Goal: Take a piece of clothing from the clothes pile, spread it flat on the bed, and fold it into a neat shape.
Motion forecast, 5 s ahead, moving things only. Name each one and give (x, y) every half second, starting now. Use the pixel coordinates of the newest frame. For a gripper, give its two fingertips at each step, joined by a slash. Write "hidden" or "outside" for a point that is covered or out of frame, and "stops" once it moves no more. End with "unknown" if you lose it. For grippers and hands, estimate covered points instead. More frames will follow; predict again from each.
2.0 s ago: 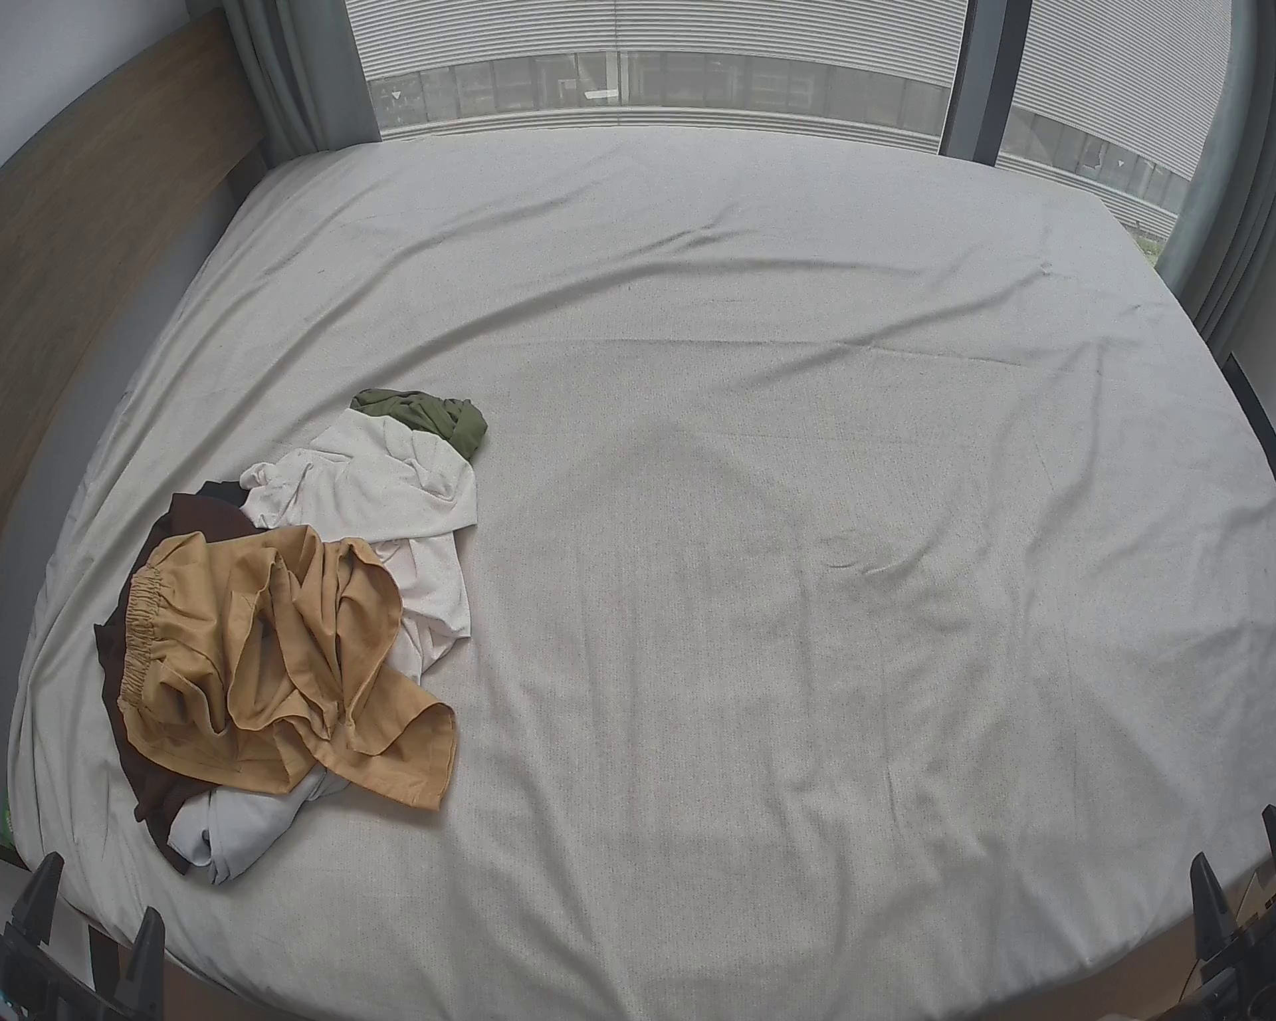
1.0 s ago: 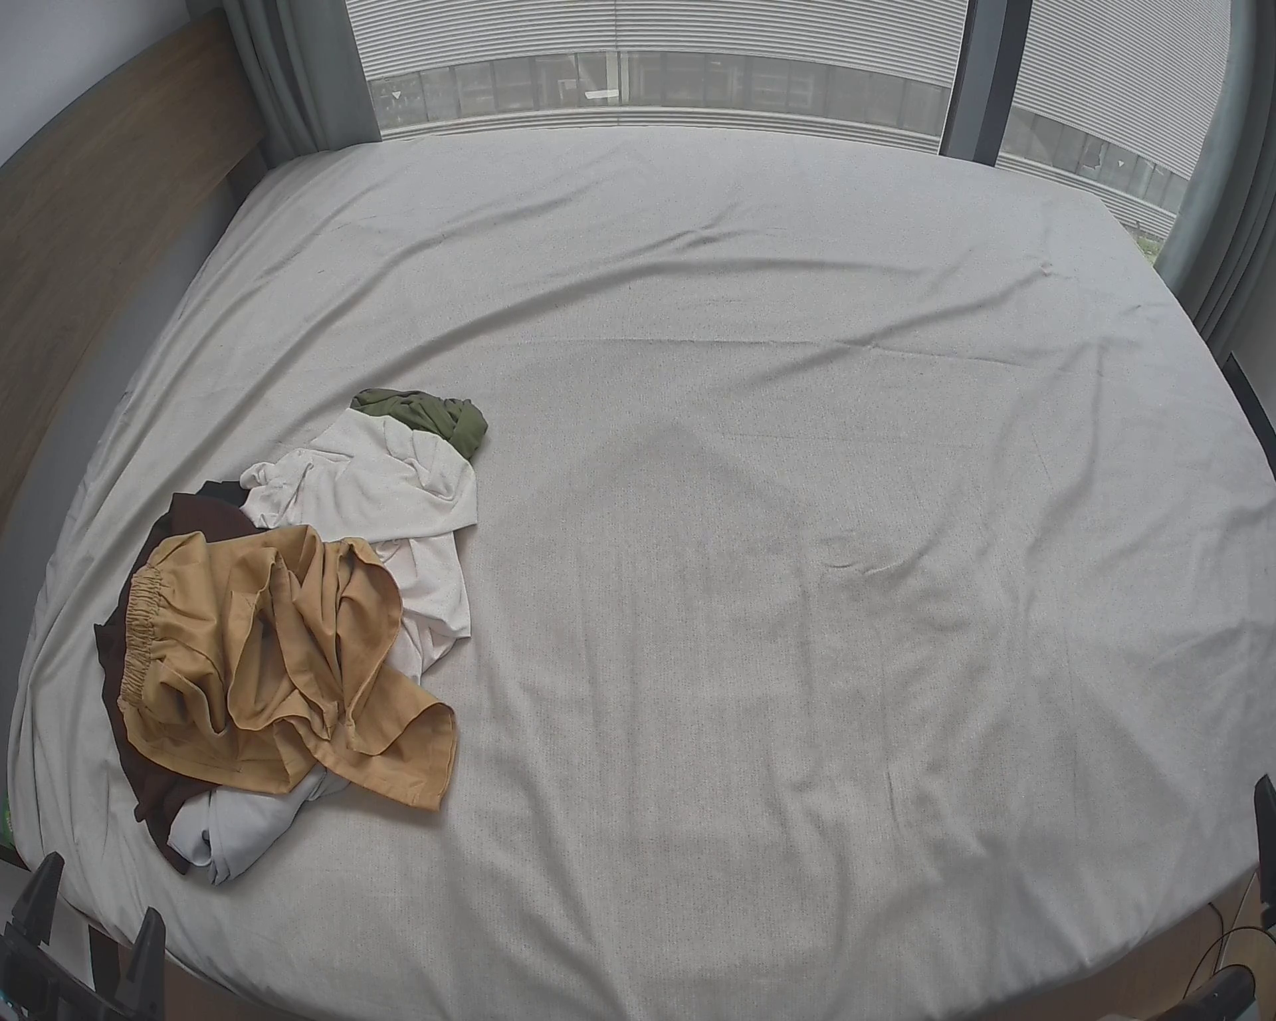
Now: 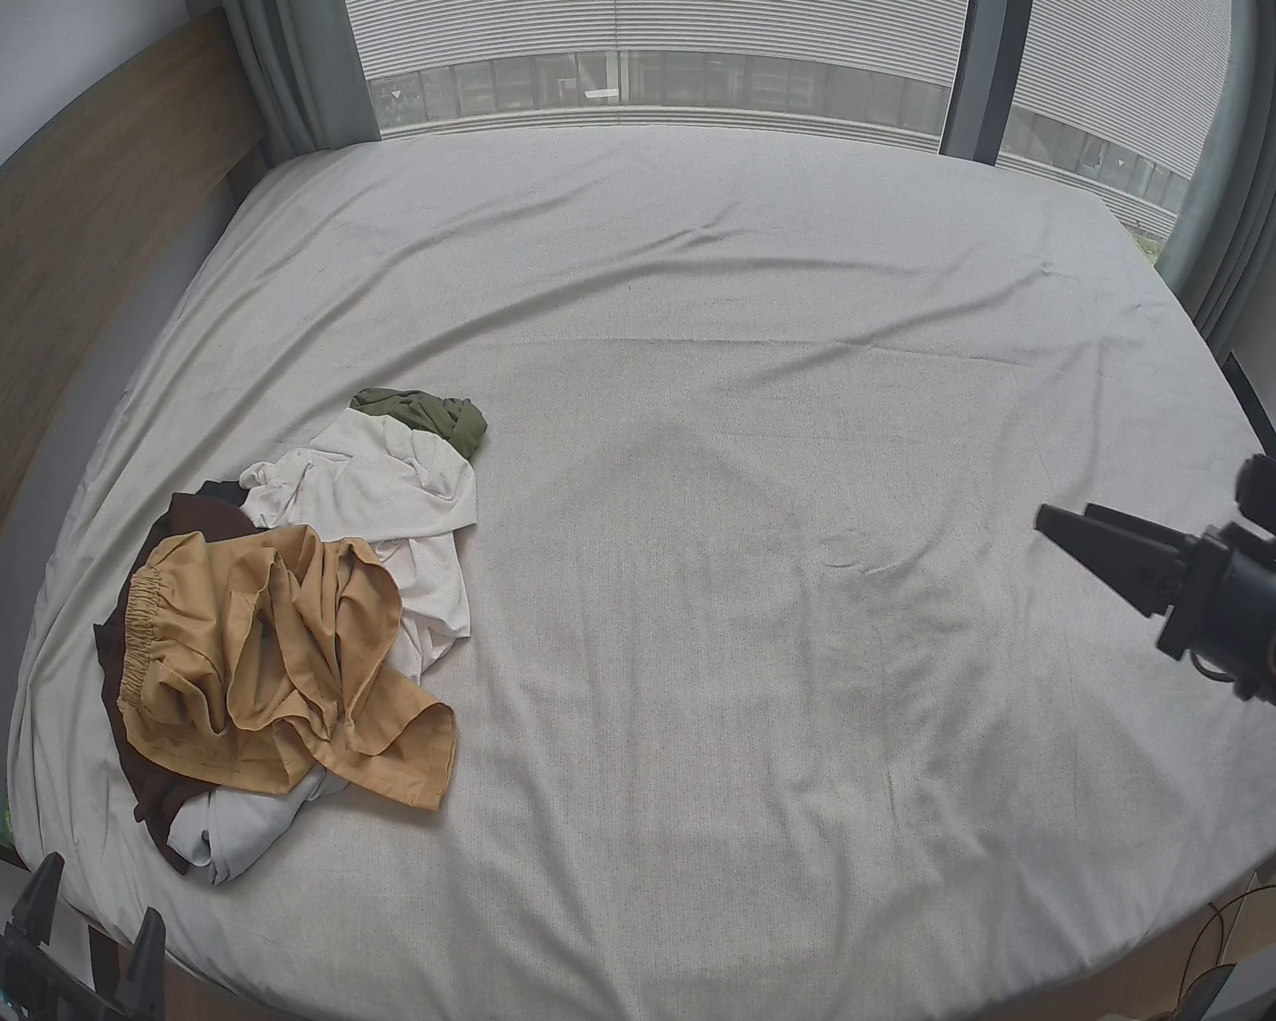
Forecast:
tan drawstring shorts: (277, 666) (277, 666) (277, 666) (277, 666) (277, 666) (277, 666) (278, 666) (278, 666) (279, 666) (297, 669) (328, 676)
robot's right gripper: (1027, 497)/(1075, 496) (750, 504)/(834, 501) (577, 600)/(681, 579) (455, 685)/(561, 662) (405, 745)/(506, 730) (390, 757)/(490, 757) (366, 762)/(463, 767) (368, 766)/(434, 772) (418, 762)/(423, 763) (493, 759)/(497, 760) (556, 750)/(561, 751)

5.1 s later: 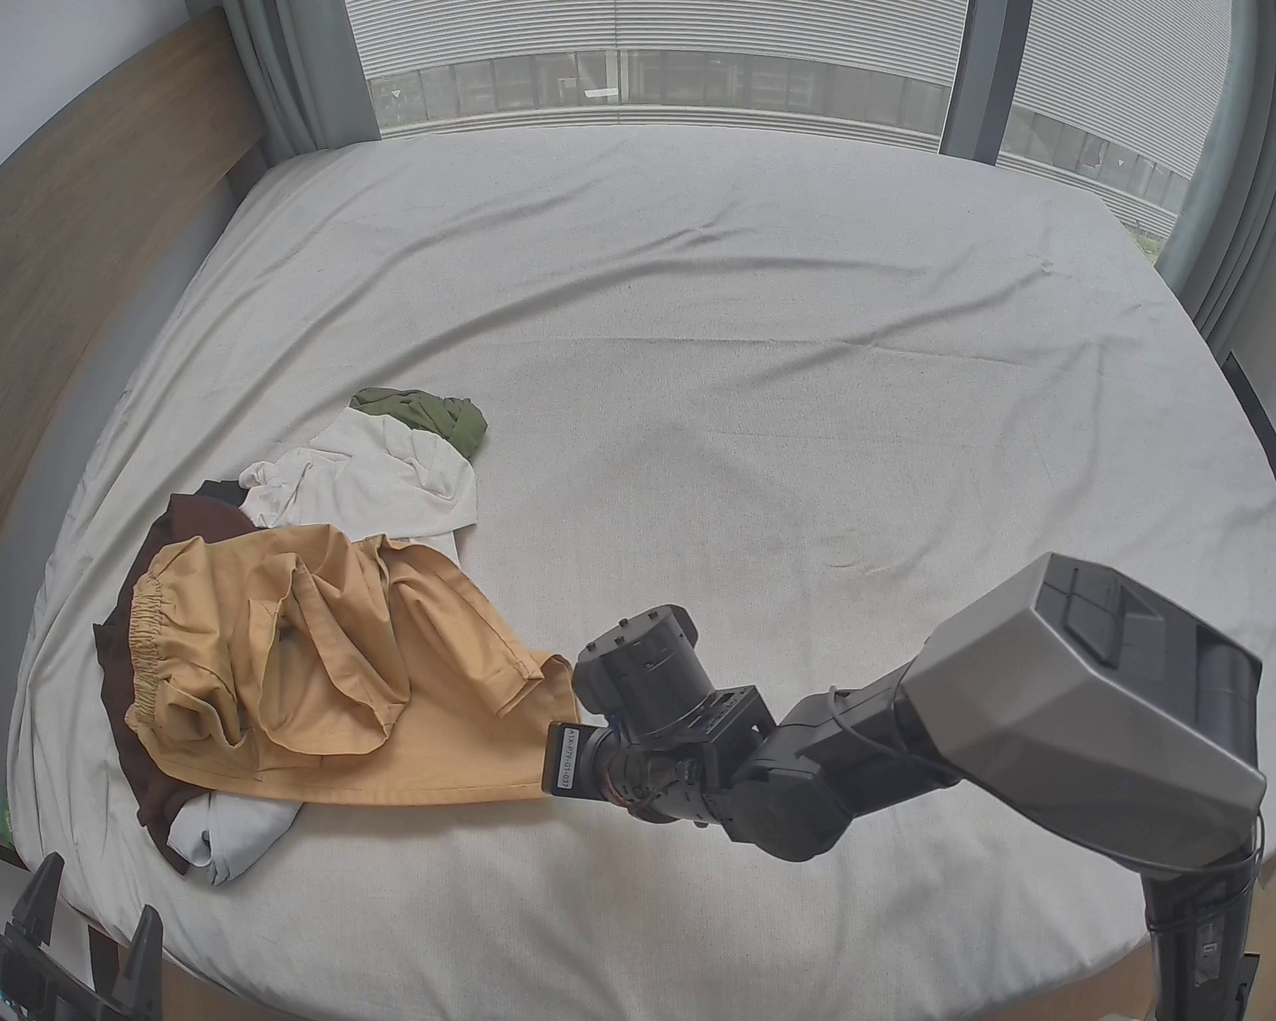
tan drawstring shorts: (335, 678) (407, 696) (484, 713) (561, 729) (615, 745) (634, 753) stops
robot's left gripper: (60, 855)/(149, 907) (60, 855)/(149, 908) (60, 855)/(150, 908) (60, 855)/(150, 909) (60, 854)/(150, 909) (60, 854)/(151, 909) (61, 855)/(152, 910) outside/(43, 849) (69, 680)/(75, 744) (219, 577)/(244, 615) (290, 489)/(334, 495)
robot's right gripper: (568, 749)/(573, 750) (668, 754)/(673, 754) (770, 755)/(774, 756) (860, 760)/(864, 761) (905, 782)/(909, 782) (920, 807)/(927, 808) (856, 722)/(935, 717) (762, 741)/(847, 708) (737, 686)/(816, 652) (769, 673)/(839, 647) (775, 660)/(844, 638)

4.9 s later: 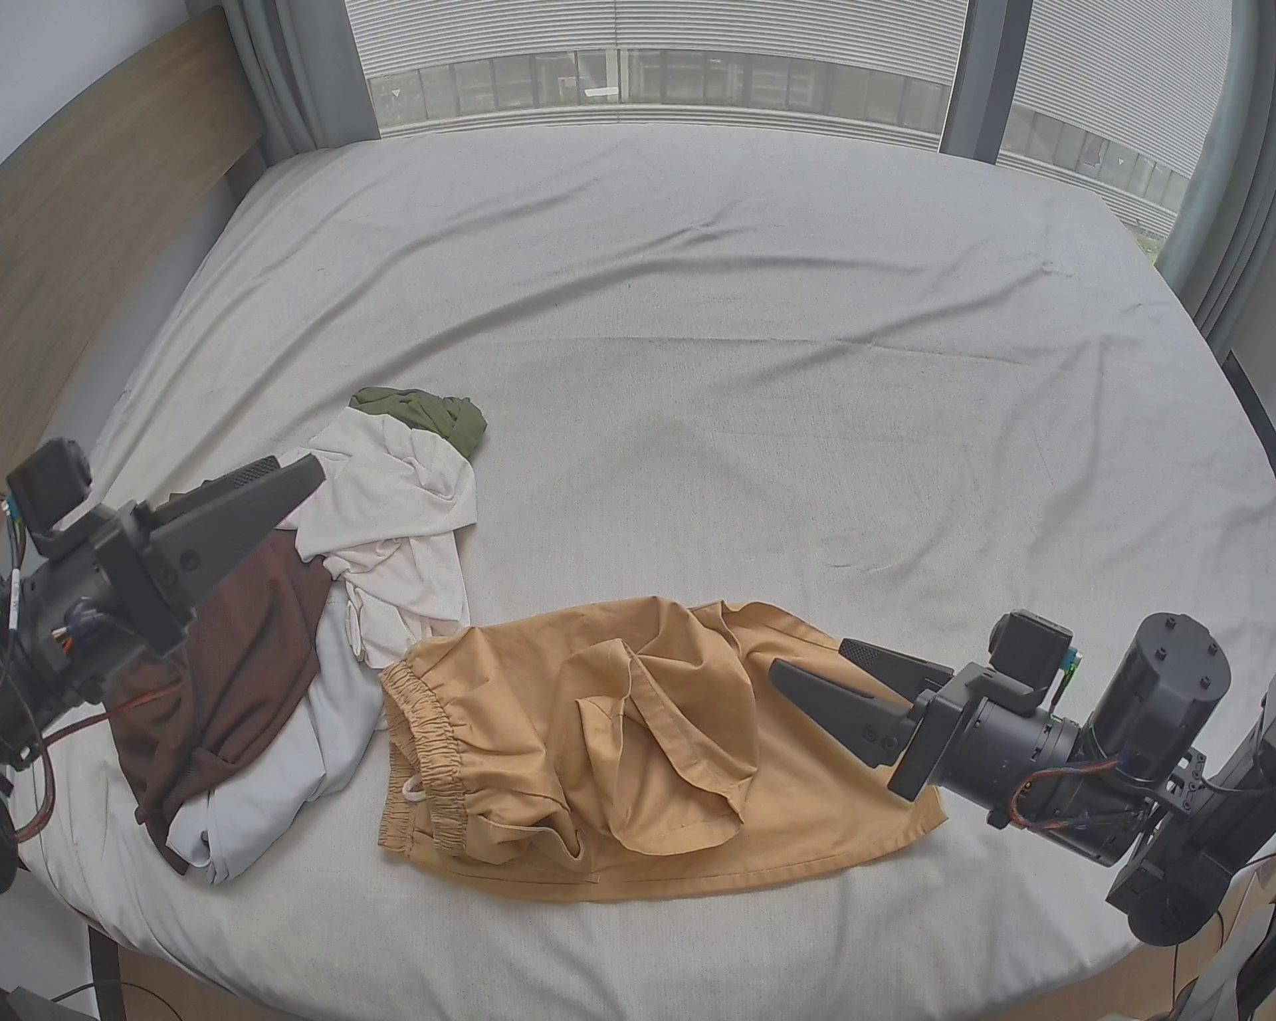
robot's left gripper: (277, 461)/(317, 465) (327, 686)/(379, 706) (377, 771)/(439, 788) (419, 761)/(481, 787) (454, 801)/(520, 831) (472, 806)/(538, 837) (488, 784)/(492, 786) (473, 762)/(477, 764) (460, 762)/(524, 788) (483, 789)/(515, 803) (481, 774)/(485, 775)
robot's right gripper: (780, 659)/(848, 638) (711, 690)/(790, 662) (687, 711)/(769, 683) (678, 726)/(761, 696) (676, 733)/(760, 702) (676, 734)/(760, 703) (672, 736)/(756, 704) (610, 764)/(698, 728) (603, 772)/(691, 735) (601, 775)/(690, 738) (569, 767)/(660, 733)

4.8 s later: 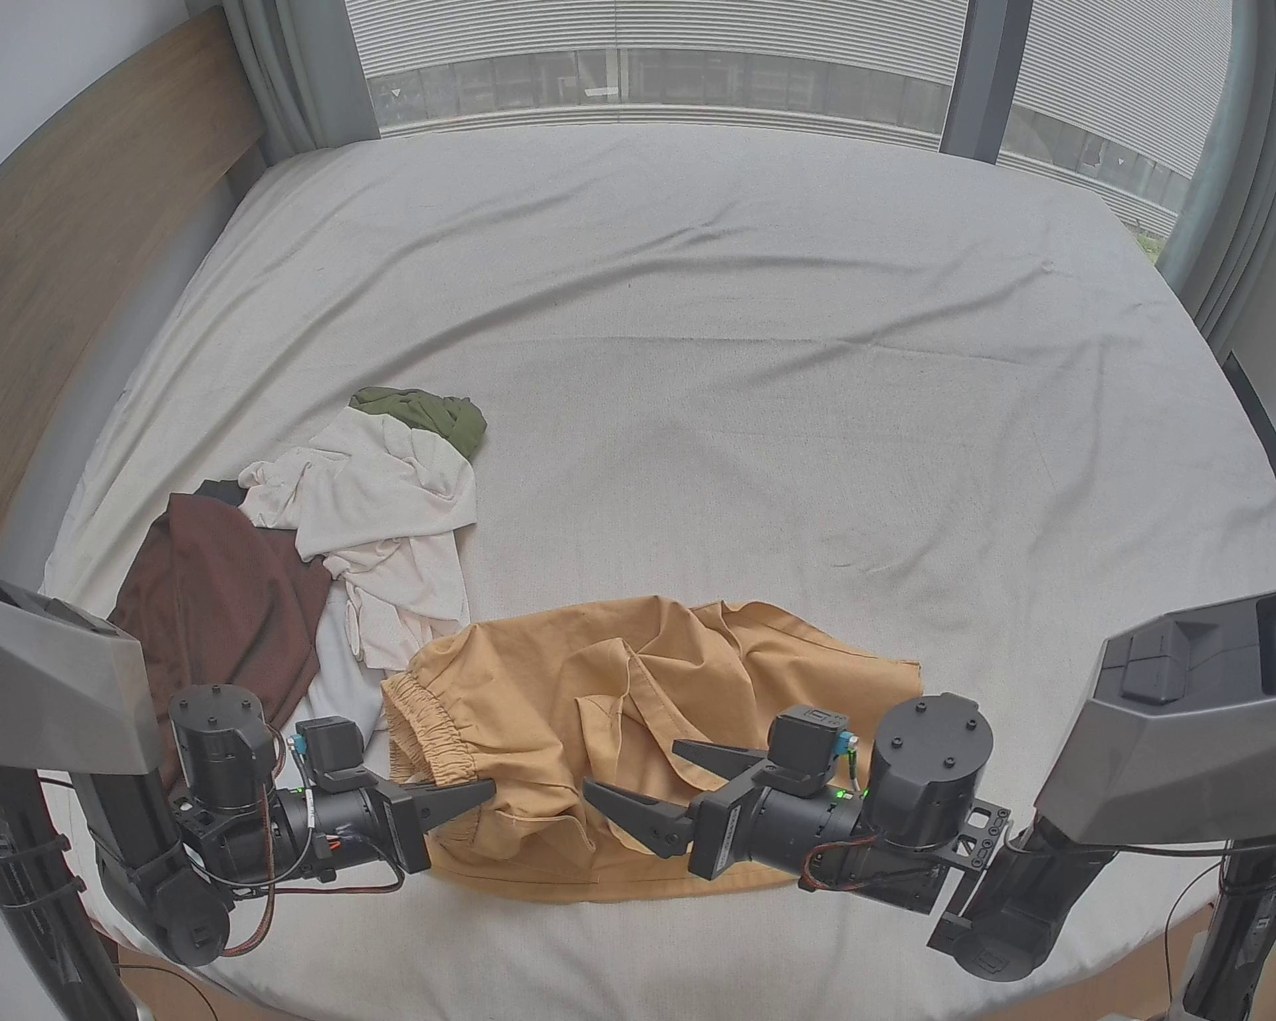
tan drawstring shorts: (640, 754) (640, 754) (640, 754) (640, 754) (640, 754) (640, 754) (640, 754) (640, 754) (640, 751) (638, 742) (636, 722)
robot's left gripper: (487, 783)/(490, 785) (481, 773)/(485, 775) (482, 775)/(486, 777) (480, 769)/(484, 771) (469, 753)/(473, 755) (469, 754)/(472, 755) (474, 759)/(478, 761) (475, 758)/(478, 759) (472, 733)/(476, 734) (446, 617)/(450, 619) (415, 529)/(418, 529)
robot's right gripper: (584, 776)/(674, 738) (553, 723)/(645, 699) (589, 684)/(615, 680) (623, 665)/(628, 665) (708, 733)/(711, 732) (684, 775)/(690, 773) (596, 788)/(659, 770) (619, 778)/(638, 772) (644, 756)/(647, 755) (768, 682)/(770, 680) (861, 622)/(863, 621)

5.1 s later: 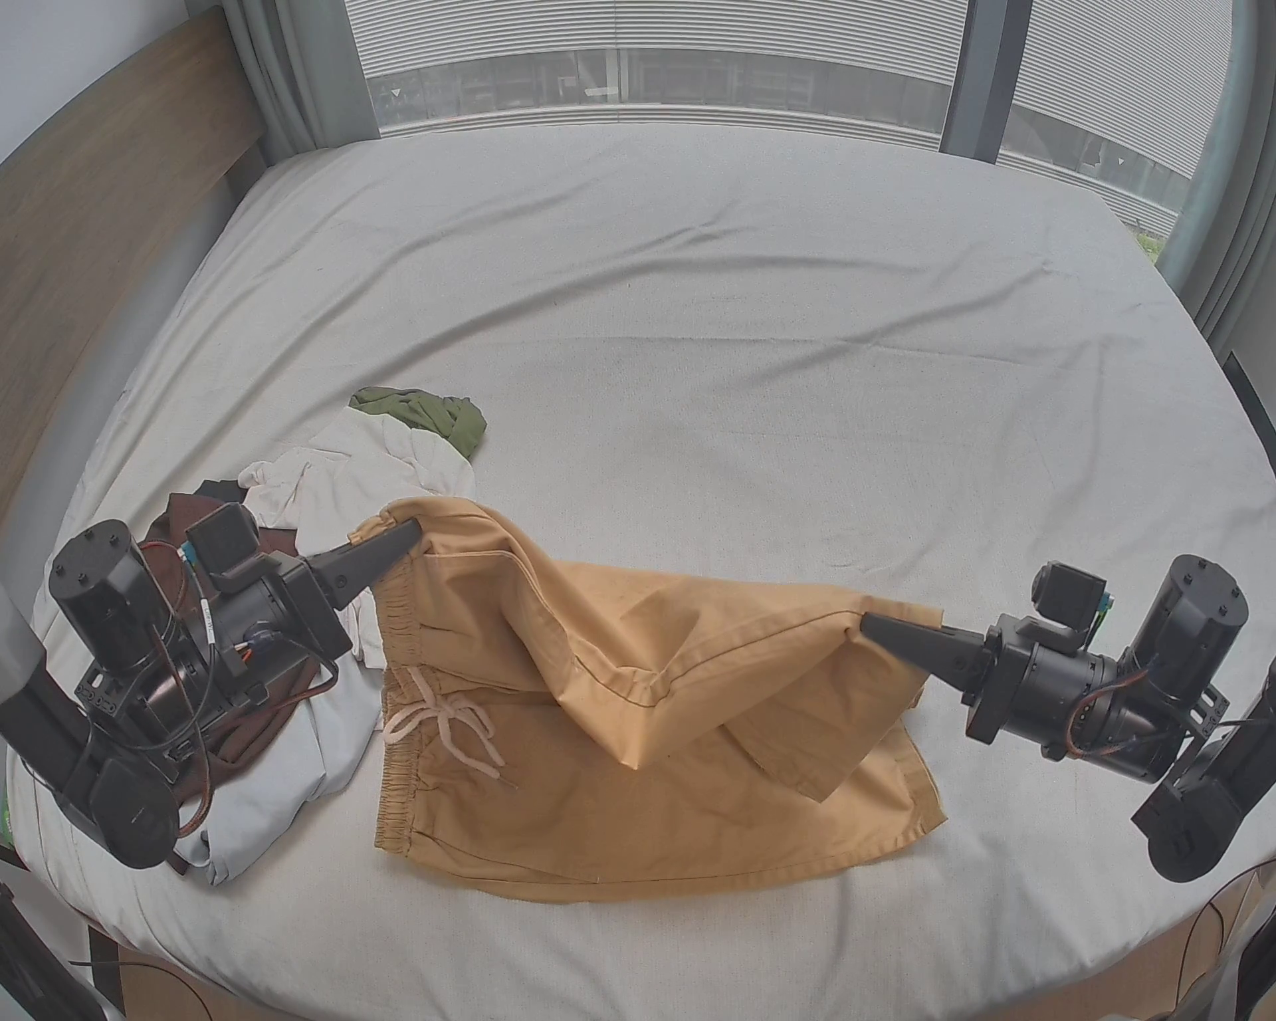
tan drawstring shorts: (636, 718) (643, 695) (653, 676) (661, 668) (663, 666) (661, 663) (659, 654) (657, 646) (656, 640) stops
robot's left gripper: (409, 524)/(412, 524) (379, 516)/(382, 516) (372, 517)/(374, 517) (378, 542)/(381, 543) (362, 553)/(365, 553) (369, 548)/(371, 549) (371, 529)/(374, 529) (369, 494)/(373, 493) (379, 476)/(382, 475) (377, 455)/(381, 454) (384, 464)/(387, 463)
robot's right gripper: (873, 608)/(874, 607) (931, 515)/(932, 515) (972, 466)/(973, 467) (988, 450)/(989, 451) (990, 448)/(991, 449) (984, 451)/(986, 452) (963, 431)/(964, 432) (937, 404)/(939, 405) (911, 392)/(912, 394) (884, 373)/(885, 375) (865, 380)/(867, 382)

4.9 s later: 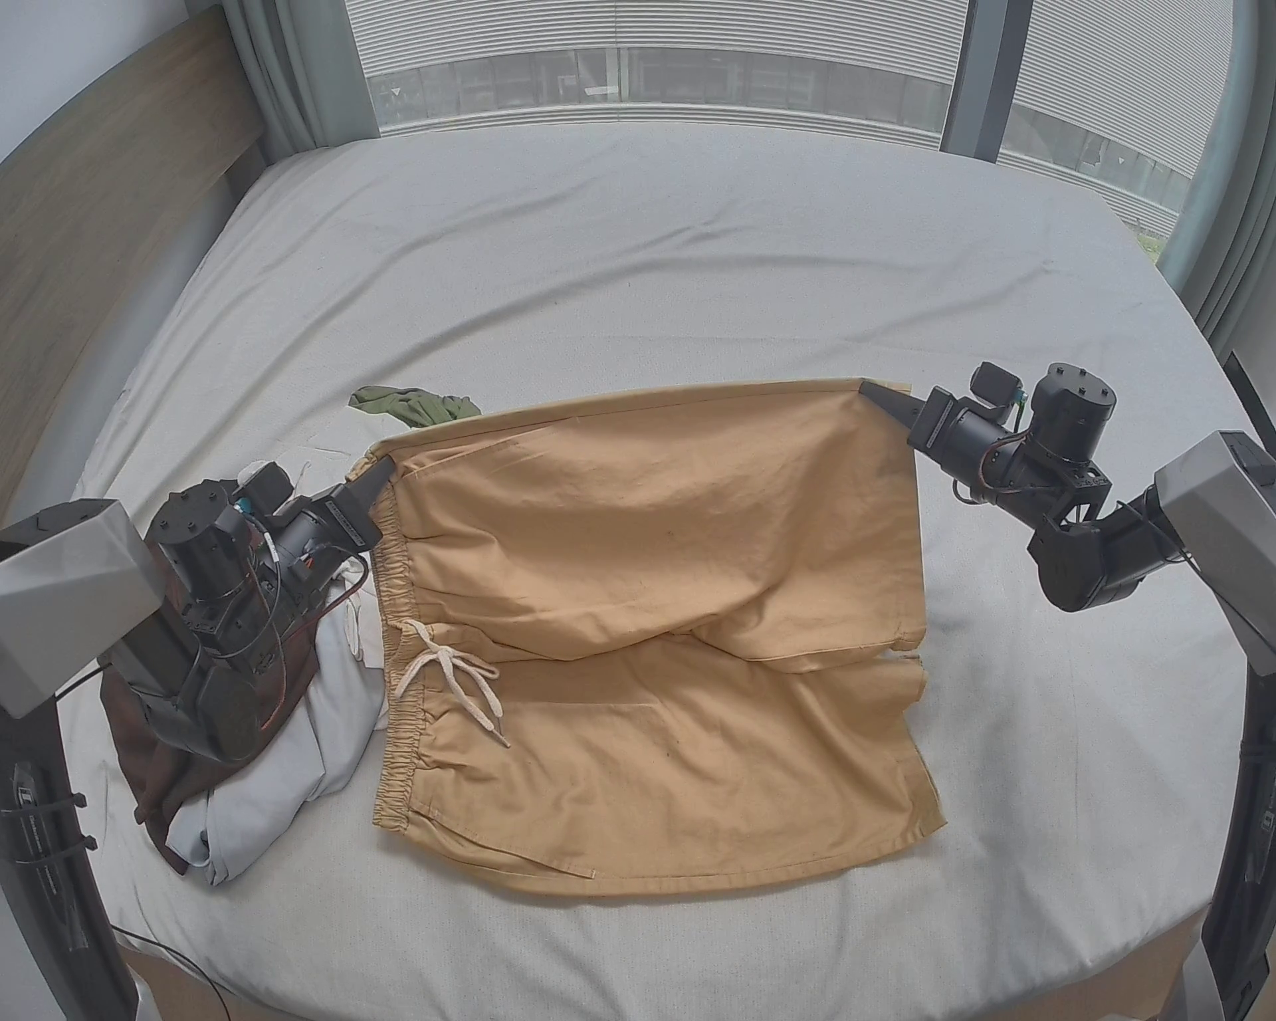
tan drawstring shorts: (650, 636) (638, 656) stops
robot's left gripper: (382, 464)/(385, 463) (354, 466)/(407, 440) (350, 507)/(409, 477) (359, 589)/(416, 564) (318, 628)/(371, 620) (333, 661)/(389, 662) (341, 660)/(398, 669) (347, 667)/(404, 675) stops
robot's right gripper: (868, 381)/(870, 382) (841, 368)/(872, 389) (854, 437)/(895, 466) (906, 500)/(946, 532) (921, 559)/(962, 591) (899, 611)/(942, 642) (858, 636)/(902, 665) (856, 572)/(892, 606) (862, 598)/(882, 616) (879, 570)/(881, 572) (890, 550)/(920, 572)

